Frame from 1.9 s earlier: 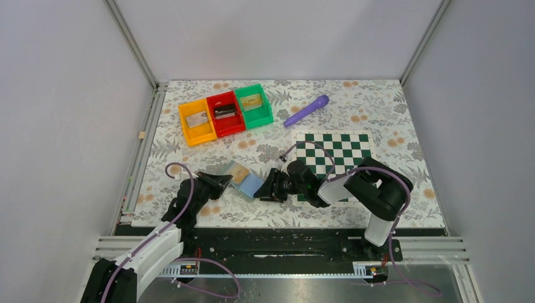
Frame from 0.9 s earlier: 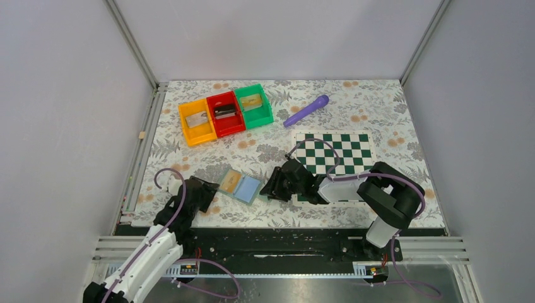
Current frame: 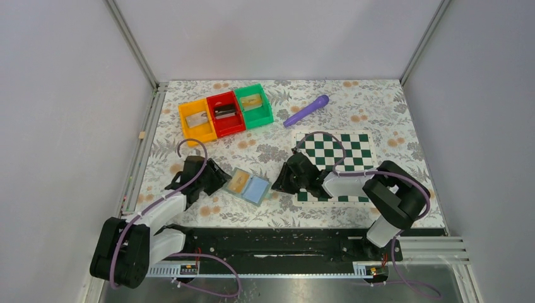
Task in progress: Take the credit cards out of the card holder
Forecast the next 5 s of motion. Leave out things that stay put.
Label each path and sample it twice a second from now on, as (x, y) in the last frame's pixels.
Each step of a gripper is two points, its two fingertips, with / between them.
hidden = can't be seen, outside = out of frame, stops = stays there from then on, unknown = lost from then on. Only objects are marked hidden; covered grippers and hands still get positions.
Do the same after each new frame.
green card holder: (247, 186) (253, 187) (252, 188) (255, 188) (258, 187) stops
gold credit card: (239, 181) (244, 185) (244, 185) (247, 187) (248, 187) (249, 189) (250, 191) (249, 193) (248, 189) stops
robot's left gripper: (222, 184)/(230, 178) (226, 193)/(233, 187) (231, 184)/(237, 179) (236, 187)/(239, 184) (238, 188)/(238, 188) (239, 190)/(239, 190) (240, 194)/(240, 194) (232, 185)/(235, 183) (237, 192)/(242, 188) (243, 189)/(243, 188) (243, 189)/(243, 189)
robot's right gripper: (273, 187)/(277, 188) (269, 176)/(275, 177) (253, 181)/(260, 183) (248, 183)/(254, 185) (251, 182)/(254, 185) (250, 184)/(252, 186) stops

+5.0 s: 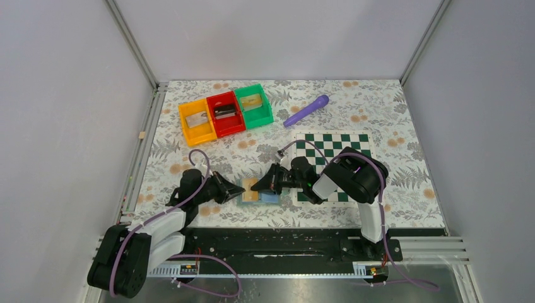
robot's right gripper: (252, 188)/(252, 188) (255, 187)/(255, 187) (260, 190)/(260, 190) (263, 189)/(263, 189) (261, 185)/(261, 185) (260, 182)/(260, 182) (259, 186)/(259, 186) stops

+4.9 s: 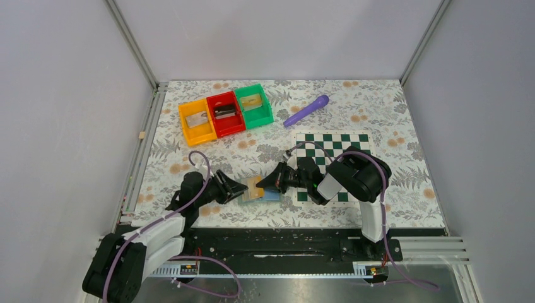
gold credit card: (256, 187) (256, 187) (255, 187) (257, 188) (260, 187) (262, 178) (265, 170) (267, 169) (271, 167) (273, 169) (275, 172)
robot's left gripper: (243, 190)/(247, 186) (245, 189)/(248, 186) (246, 188)/(247, 187) (246, 188)/(246, 188) (241, 190)/(241, 190) (239, 179)/(244, 174) (257, 178)/(260, 175) (257, 178)/(260, 174) (258, 179)/(261, 175) (261, 176)/(264, 172) (267, 176)/(267, 176)
robot's right gripper: (256, 185)/(256, 185) (256, 184)/(256, 184) (256, 185)/(256, 185) (257, 185)/(258, 186) (263, 187)/(263, 187) (265, 178)/(265, 178) (267, 169)/(267, 169) (269, 167)/(269, 167) (274, 166)/(274, 166) (275, 167)/(275, 167) (275, 174)/(278, 176)

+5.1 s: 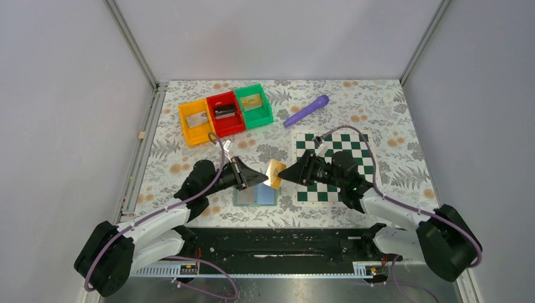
gold credit card: (275, 173) (277, 178) (278, 183) (278, 178) (277, 167) (274, 155) (269, 143) (259, 122) (253, 103) (253, 101) (255, 110)
robot's left gripper: (268, 177)/(268, 177) (270, 186)/(270, 186) (271, 187)/(271, 187) (264, 175)/(267, 175) (262, 171)/(267, 168) (267, 166)/(268, 165) (264, 149)/(264, 149) (242, 109)/(242, 108) (245, 100)/(245, 99) (245, 98)/(245, 98) (244, 95)/(246, 93)
robot's right gripper: (278, 175)/(282, 176) (284, 179)/(291, 176) (281, 181)/(282, 180) (281, 174)/(281, 174) (282, 163)/(282, 163) (282, 160)/(282, 160) (281, 159)/(287, 166) (300, 176)/(310, 178) (301, 182)/(313, 186) (298, 175)/(311, 179) (295, 173)/(308, 178)

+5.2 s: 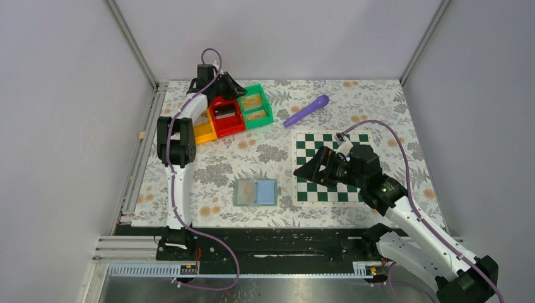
robot's left gripper: (245, 92)/(246, 91) (243, 100)/(245, 98) (239, 137)/(242, 135) (232, 189)/(235, 186) (235, 191)/(238, 189) (237, 189)/(239, 188) (223, 185)/(227, 182) (218, 188)/(222, 184) (219, 190)/(223, 186) (227, 190)/(230, 186) (239, 190)/(240, 190)
robot's right gripper: (294, 173)/(308, 178) (295, 173)/(308, 178) (287, 174)/(299, 178) (256, 178)/(263, 179) (246, 186)/(253, 186) (248, 194)/(254, 193) (242, 189)/(262, 186) (243, 193)/(261, 190) (245, 191)/(255, 189) (252, 194)/(256, 193) (254, 192)/(256, 193)

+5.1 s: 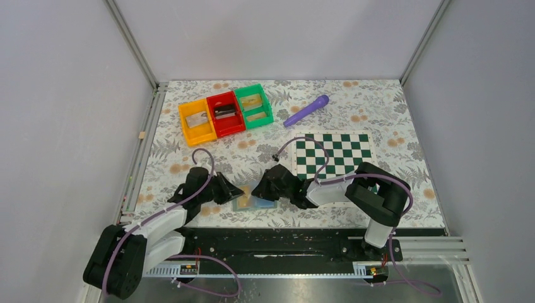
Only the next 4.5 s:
robot's left gripper: (242, 192)/(243, 191) (246, 192)/(247, 191) (257, 191)/(258, 190) (263, 185)/(264, 185) (239, 183)/(240, 183) (235, 194)/(236, 193) (237, 193)/(238, 193) stops
robot's right gripper: (253, 192)/(254, 192) (251, 191)/(253, 192) (254, 184)/(264, 186) (262, 181)/(269, 181) (247, 190)/(254, 191) (246, 194)/(253, 195) (247, 193)/(253, 194) (249, 190)/(252, 192) (250, 190)/(250, 190) (257, 189)/(257, 189)

